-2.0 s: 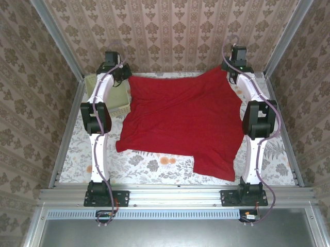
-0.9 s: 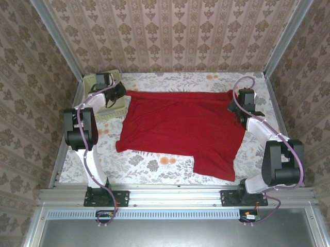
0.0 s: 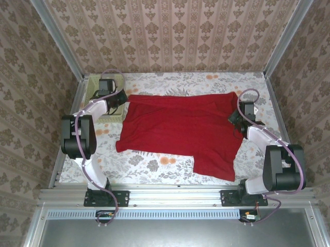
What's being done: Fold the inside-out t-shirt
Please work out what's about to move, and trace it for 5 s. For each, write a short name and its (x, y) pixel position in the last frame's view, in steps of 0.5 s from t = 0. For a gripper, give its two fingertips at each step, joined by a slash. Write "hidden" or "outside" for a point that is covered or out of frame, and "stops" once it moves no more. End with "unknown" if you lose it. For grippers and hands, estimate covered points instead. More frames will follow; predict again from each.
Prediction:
robot's left gripper: (125, 98)/(125, 98) (122, 100)/(128, 97) (144, 101)/(150, 99) (140, 107)/(146, 104) (140, 107)/(146, 104) stops
robot's right gripper: (236, 117)/(236, 118) (235, 115)/(242, 122) (212, 101)/(222, 105) (211, 106)/(214, 107) (207, 119)/(207, 119) (203, 121)/(211, 123) (213, 114)/(221, 116) (209, 126)/(213, 127) (201, 124)/(208, 125) (198, 125)/(202, 125) (194, 124)/(194, 124)

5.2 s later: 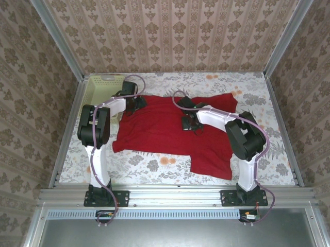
robot's left gripper: (137, 107)/(144, 104) (137, 107)/(144, 104) (137, 107)/(144, 104) (137, 107)/(144, 104) (138, 108)/(144, 105) (140, 111)/(147, 108) (133, 112)/(144, 109) (127, 135)/(139, 133) (116, 152)/(126, 148) (116, 149)/(125, 145) (116, 152)/(124, 148)
robot's right gripper: (190, 126)/(191, 126) (199, 118)/(206, 118) (211, 121)/(217, 122) (210, 127)/(218, 128) (217, 108)/(224, 110) (232, 105)/(238, 108) (232, 108)/(239, 111) (215, 134)/(226, 136) (215, 156)/(227, 159) (216, 161)/(228, 165) (208, 161)/(219, 164)

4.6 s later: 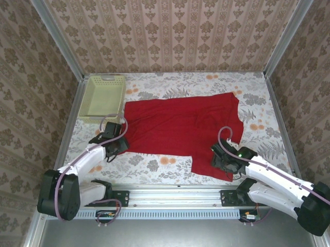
red t-shirt: (185, 131) (185, 131) (185, 131) (185, 131) (185, 129) (185, 125) (185, 119) (185, 114) stops
robot's left gripper: (114, 149)/(124, 144) (116, 152)/(124, 148) (121, 149)/(123, 148) (123, 146)/(123, 146) (124, 145)/(124, 145) (126, 131)/(126, 131) (126, 107)/(126, 107) (126, 103)/(131, 102) (132, 108)/(141, 107) (136, 120)/(144, 119) (135, 121)/(143, 120)
robot's right gripper: (216, 162)/(228, 165) (208, 160)/(219, 163) (210, 160)/(221, 164) (209, 169)/(220, 172) (215, 168)/(215, 168) (230, 135)/(231, 135) (223, 104)/(224, 104) (217, 95)/(226, 96) (215, 116)/(224, 117) (209, 111)/(216, 112) (214, 93)/(219, 93)

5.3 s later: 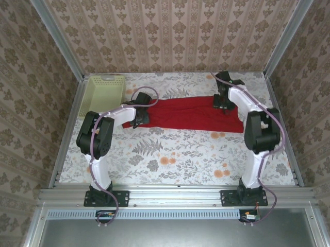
red t-shirt: (185, 113) (185, 113) (185, 113) (185, 113) (187, 114) (193, 115) stops
robot's left gripper: (135, 121)/(143, 120) (135, 121)/(144, 120) (135, 122)/(143, 121) (134, 117)/(144, 116) (134, 120)/(144, 119) (136, 125)/(149, 125) (135, 132)/(145, 131) (136, 123)/(148, 121) (135, 119)/(147, 117) (133, 120)/(146, 117) (131, 121)/(144, 118)
robot's right gripper: (218, 107)/(226, 108) (207, 111)/(218, 115) (207, 93)/(213, 96) (213, 103)/(222, 106) (222, 112)/(230, 117) (229, 114)/(238, 120) (233, 127)/(242, 134) (233, 115)/(248, 125) (231, 106)/(247, 113) (230, 109)/(245, 115) (228, 109)/(241, 113)

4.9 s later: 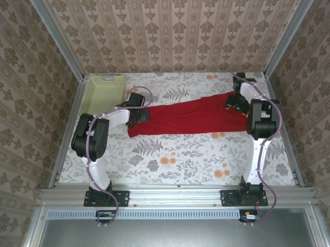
red t-shirt: (195, 116) (192, 121) (185, 126) (185, 128) (197, 132) (186, 134) (176, 135) (170, 136) stops
robot's left gripper: (132, 120)/(145, 118) (128, 125)/(140, 122) (125, 129)/(138, 126) (127, 131)/(140, 128) (136, 134)/(149, 131) (132, 141)/(143, 138) (136, 143)/(144, 141) (135, 143)/(143, 141) (132, 146)/(143, 142) (133, 135)/(147, 130) (141, 125)/(148, 124)
robot's right gripper: (229, 109)/(242, 113) (228, 114)/(242, 121) (223, 118)/(233, 122) (228, 122)/(229, 123) (244, 114)/(244, 114) (215, 108)/(216, 108) (172, 124)/(172, 124) (156, 122)/(156, 122) (144, 123)/(153, 123) (180, 119)/(190, 120) (182, 128)/(191, 128)

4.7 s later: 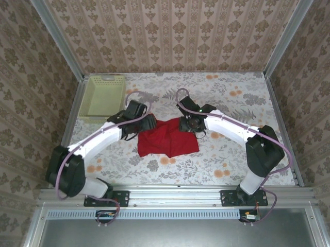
red t-shirt: (168, 137) (167, 136) (166, 135) (165, 134) (165, 134) (167, 135) (170, 137) (173, 139) stops
robot's left gripper: (138, 126)/(151, 122) (145, 120)/(145, 119) (144, 109)/(145, 109) (132, 121)/(145, 119) (149, 131)/(163, 131) (135, 146)/(140, 144) (131, 147)/(140, 143) (139, 138)/(146, 136) (142, 128)/(151, 126) (151, 150)/(160, 149) (148, 146)/(156, 144)
robot's right gripper: (183, 127)/(192, 127) (182, 129)/(191, 129) (186, 131)/(195, 132) (186, 130)/(195, 131) (181, 120)/(190, 121) (187, 125)/(195, 126) (189, 124)/(199, 124) (195, 134)/(202, 134) (190, 144)/(199, 144) (192, 151)/(196, 151) (197, 153)/(200, 153)

